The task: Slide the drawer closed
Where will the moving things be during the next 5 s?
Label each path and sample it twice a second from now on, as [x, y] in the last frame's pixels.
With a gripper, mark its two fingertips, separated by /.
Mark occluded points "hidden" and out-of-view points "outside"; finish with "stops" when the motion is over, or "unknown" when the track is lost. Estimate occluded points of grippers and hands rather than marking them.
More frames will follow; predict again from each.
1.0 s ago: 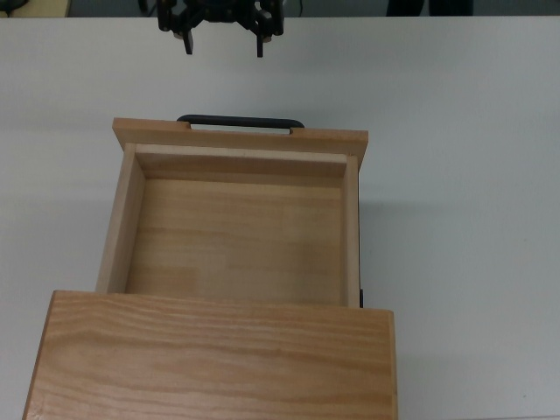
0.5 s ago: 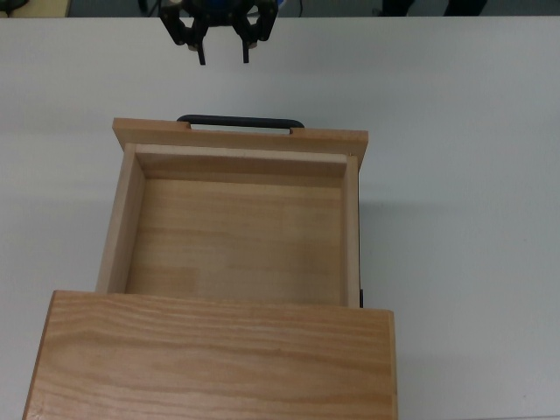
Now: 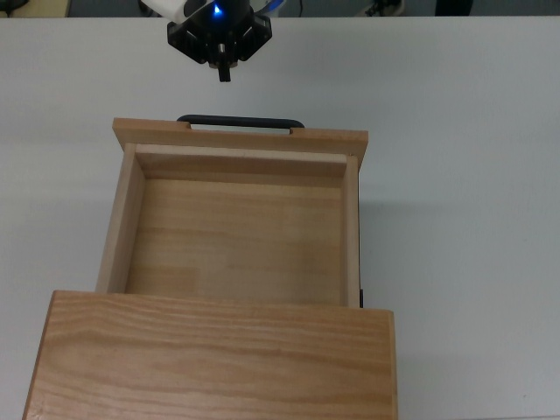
wooden drawer with black handle: [238, 222] [238, 222] [235, 257] [231, 303] [226, 359] [224, 390] stops
gripper: [223, 77]/[227, 77] [226, 129]/[226, 129] [220, 162]/[220, 162] [218, 231]/[219, 231] [224, 283]/[225, 283] [229, 316]/[230, 316] [228, 306]/[228, 306] [215, 201]/[216, 201] [200, 108]/[203, 109] [174, 78]/[209, 82] [160, 50]/[226, 56]

